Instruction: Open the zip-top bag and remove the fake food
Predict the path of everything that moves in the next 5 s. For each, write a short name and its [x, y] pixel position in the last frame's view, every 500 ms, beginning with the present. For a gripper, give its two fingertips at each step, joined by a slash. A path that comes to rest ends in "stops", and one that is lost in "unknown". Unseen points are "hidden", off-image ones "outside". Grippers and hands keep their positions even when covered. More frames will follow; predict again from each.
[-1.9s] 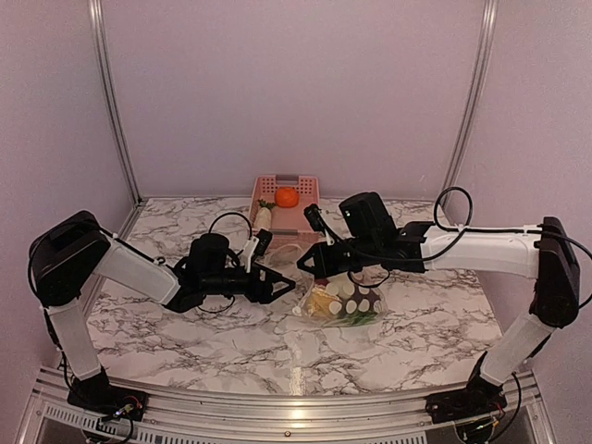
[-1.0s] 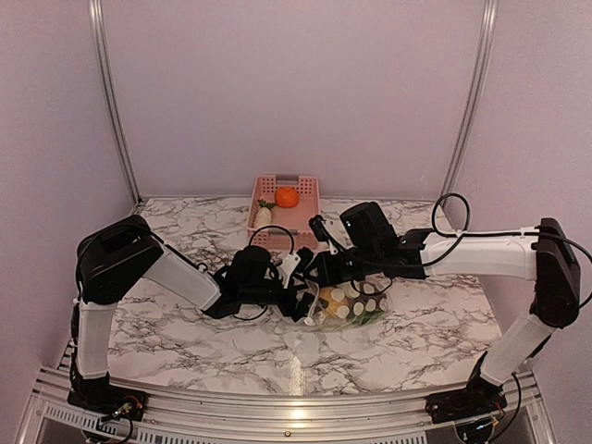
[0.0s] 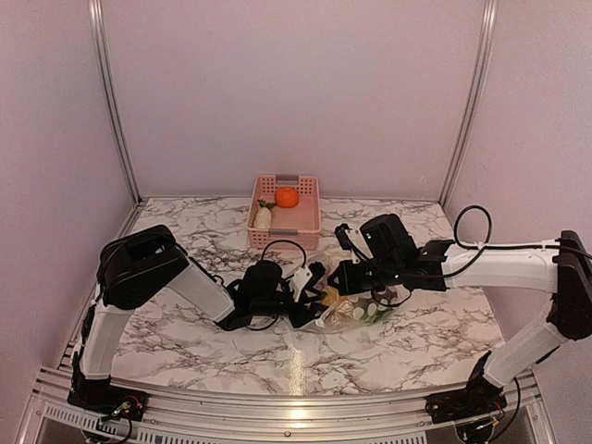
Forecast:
clear polka-dot zip bag: [345, 297] [338, 297] [335, 294] [335, 295] [332, 293] [331, 291] [331, 291] [330, 291] [330, 291] stops
yellow toy lemon: [335, 298] [321, 291] [323, 286] [320, 291] [304, 276] [288, 235] [280, 192] [272, 189] [272, 197] stops
white toy radish with green leaves: [359, 291] [350, 284] [349, 280] [350, 280] [350, 278] [350, 277] [349, 277] [347, 277] [347, 278] [348, 278] [346, 285]
dark purple toy fruit: [384, 297] [369, 299] stops
robot's left gripper: [322, 297]/[332, 312] [307, 291]/[318, 307] [309, 284]/[323, 301] [305, 287]/[319, 304] [293, 285]/[303, 302] [270, 223]/[283, 230] [267, 205]/[283, 208] [257, 192]/[275, 194] [250, 193]/[274, 196] [245, 198]/[269, 204] [253, 256]/[271, 270]
robot's right gripper: [329, 281]/[330, 281] [331, 281]/[331, 281] [330, 280]/[331, 280] [331, 281]/[332, 281] [333, 282]/[334, 282] [333, 282]/[333, 282] [333, 283]/[334, 283] [333, 284]/[333, 284] [332, 285]/[333, 285] [328, 284]/[329, 284] [315, 272]/[316, 272]

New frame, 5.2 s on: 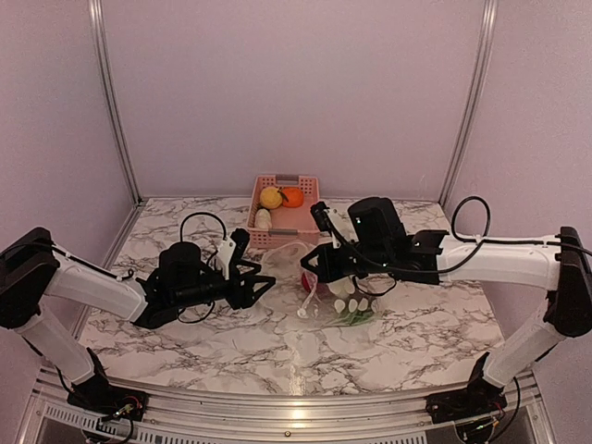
clear polka-dot zip bag: [324, 288] [320, 295] [313, 301] [312, 302] [311, 303] [310, 303] [312, 301] [314, 302] [321, 304] [326, 303] [332, 301]
white toy radish with green leaves: [343, 289] [334, 293] [328, 295] [324, 295] [319, 294] [315, 296] [308, 309] [305, 317] [310, 320] [306, 317] [285, 310]
round red toy fruit: [313, 280] [309, 284] [305, 286] [313, 284] [320, 282] [325, 280] [309, 283] [302, 285] [304, 287] [310, 286] [322, 284]
dark purple toy fruit: [365, 300] [354, 302] [352, 303] [350, 305] [348, 307] [346, 307] [345, 307] [347, 308] [351, 308] [357, 307] [366, 306]
bright red toy food: hidden hidden hidden hidden hidden [331, 275] [329, 275] [329, 277] [333, 277] [337, 277] [349, 276]
robot's left gripper: [260, 267]/[274, 280] [270, 284]/[283, 294] [282, 285]/[297, 292] [278, 284]/[294, 287] [279, 289]/[295, 291] [285, 289]/[300, 290] [292, 287]/[302, 286] [276, 303]/[288, 308] [280, 314]/[290, 328] [283, 317]/[289, 328] [256, 313]/[265, 324]
robot's right gripper: [302, 264]/[302, 264] [296, 279]/[297, 279] [298, 267]/[314, 262] [347, 258]/[365, 257] [341, 282]/[351, 281] [343, 281]/[343, 281] [339, 280]/[339, 280] [352, 282]/[353, 282] [352, 283]/[353, 283] [359, 282]/[359, 282] [372, 282]/[372, 282]

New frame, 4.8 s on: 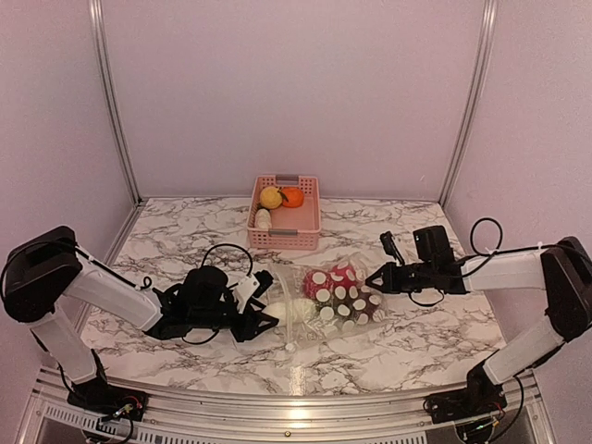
white toy radish with green leaves: [295, 311] [265, 298] [242, 236] [276, 189] [287, 197] [299, 206] [295, 215] stops
round red toy fruit: [317, 285] [329, 283] [330, 283] [330, 283] [330, 283] [330, 284] [330, 284] [330, 285] [329, 287] [322, 289] [315, 293]
dark purple toy fruit: [363, 306] [371, 306] [372, 306] [372, 306] [372, 306] [372, 307] [371, 307] [371, 308] [370, 310] [359, 315] [346, 320]
bright red toy food: [343, 277] [357, 276] [358, 276] [357, 276] [357, 276] [357, 276] [357, 277] [357, 278] [357, 280] [350, 283] [344, 286]
robot's left gripper: [268, 311]/[277, 322] [234, 306]/[244, 316] [214, 251]/[225, 253] [252, 202]/[265, 200] [269, 209]/[281, 206] [282, 219]/[295, 215] [268, 212]/[298, 207] [249, 232]/[275, 230] [265, 284]/[281, 287] [290, 293]/[302, 295] [297, 286]/[313, 290]
robot's right gripper: [367, 282]/[367, 282] [380, 283]/[380, 283] [380, 284]/[380, 284] [380, 284]/[380, 285] [379, 284]/[380, 284] [379, 284]/[380, 284] [379, 284]/[379, 284] [378, 285]/[379, 285] [376, 289]/[377, 289] [363, 298]/[364, 298] [352, 301]/[352, 301]

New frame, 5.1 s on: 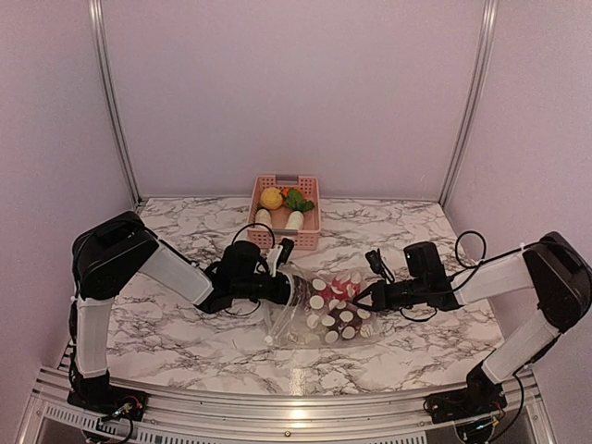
clear polka-dot zip bag: [321, 308] [323, 310] [325, 311] [327, 310] [328, 309] [328, 309] [328, 309] [329, 310] [329, 312] stops
round red toy fruit: [315, 293] [306, 294] [293, 293] [274, 270] [270, 225] [278, 206] [280, 211] stops
dark purple toy fruit: [345, 321] [347, 321] [351, 320] [356, 318] [356, 317] [357, 317] [357, 317] [357, 319] stops
robot's left gripper: [299, 286]/[316, 291] [303, 290]/[319, 297] [281, 294]/[297, 299] [258, 286]/[271, 290] [261, 217]/[277, 219] [267, 210]/[285, 212] [265, 202]/[292, 206] [257, 211]/[283, 214] [243, 238]/[260, 240] [267, 298]/[278, 303] [284, 307]/[293, 313]
robot's right gripper: [352, 303]/[352, 303] [351, 304]/[351, 304] [361, 295]/[361, 295] [368, 292]/[368, 292] [368, 293]/[369, 293] [369, 294]/[369, 294] [369, 294]/[369, 294] [368, 295]/[369, 295] [369, 296]/[369, 296] [365, 296]/[366, 296] [371, 293]/[382, 295]

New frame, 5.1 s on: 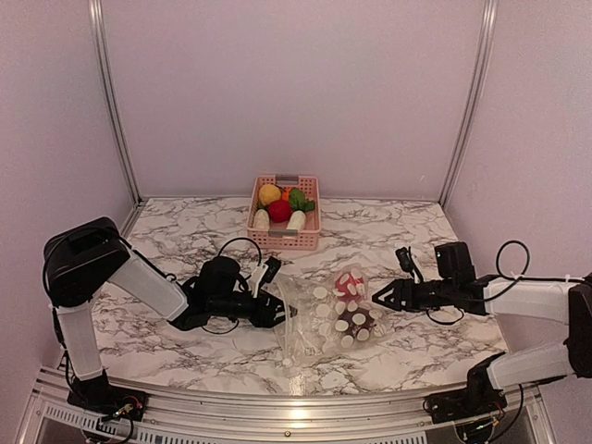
dark purple toy fruit: [355, 323] [347, 322] [339, 320] [329, 321] [318, 324] [292, 314] [267, 283] [267, 212] [277, 215] [278, 217] [286, 225]
bright red toy food: [350, 287] [351, 287] [348, 287] [341, 287] [335, 287] [334, 284] [339, 281] stops
robot's left gripper: [287, 307]/[296, 313] [300, 314]/[309, 321] [314, 314]/[327, 327] [328, 310]/[342, 325] [320, 316]/[333, 329] [287, 309]/[300, 321] [263, 281]/[278, 290] [257, 202]/[280, 206] [267, 206]/[290, 212] [265, 207]/[289, 212] [260, 211]/[287, 217]
robot's right gripper: [374, 298]/[386, 300] [377, 324]/[380, 325] [364, 329]/[364, 329] [353, 327]/[354, 327] [352, 325]/[352, 325] [360, 318]/[361, 318] [369, 316]/[369, 316] stops

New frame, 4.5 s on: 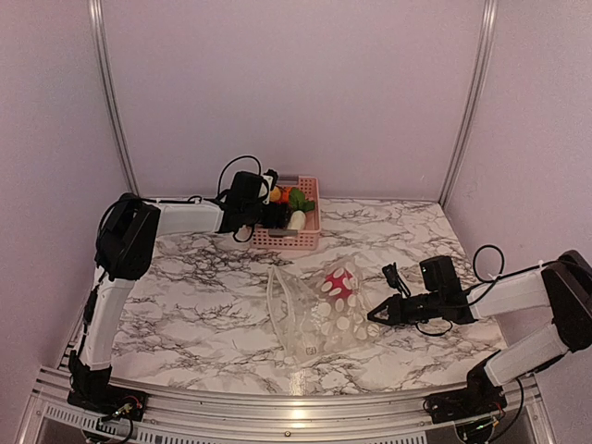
clear polka-dot zip bag: [321, 312] [321, 312] [322, 312] [323, 313] [324, 312] [327, 315] [319, 326] [318, 329] [324, 327] [322, 327] [315, 328]
bright red toy food: [339, 284] [339, 285] [343, 286] [340, 284] [339, 283] [336, 285] [336, 297] [339, 299] [339, 298] [334, 300] [326, 300]
robot's left gripper: [265, 208]/[289, 213] [259, 212]/[286, 217] [237, 226]/[261, 229] [238, 293]/[255, 298] [268, 306]/[281, 310] [296, 298]/[308, 300] [305, 305]/[316, 307] [306, 306]/[316, 308] [308, 308]/[318, 310] [313, 306]/[327, 310] [314, 302]/[331, 308]
robot's right gripper: [369, 316]/[369, 316] [368, 319]/[368, 319] [368, 310]/[379, 311] [359, 282]/[374, 285] [352, 280]/[363, 281] [353, 284]/[354, 284] [348, 300]/[348, 300] [357, 292]/[367, 295] [355, 292]/[365, 294] [351, 297]/[351, 297] [337, 312]/[337, 312]

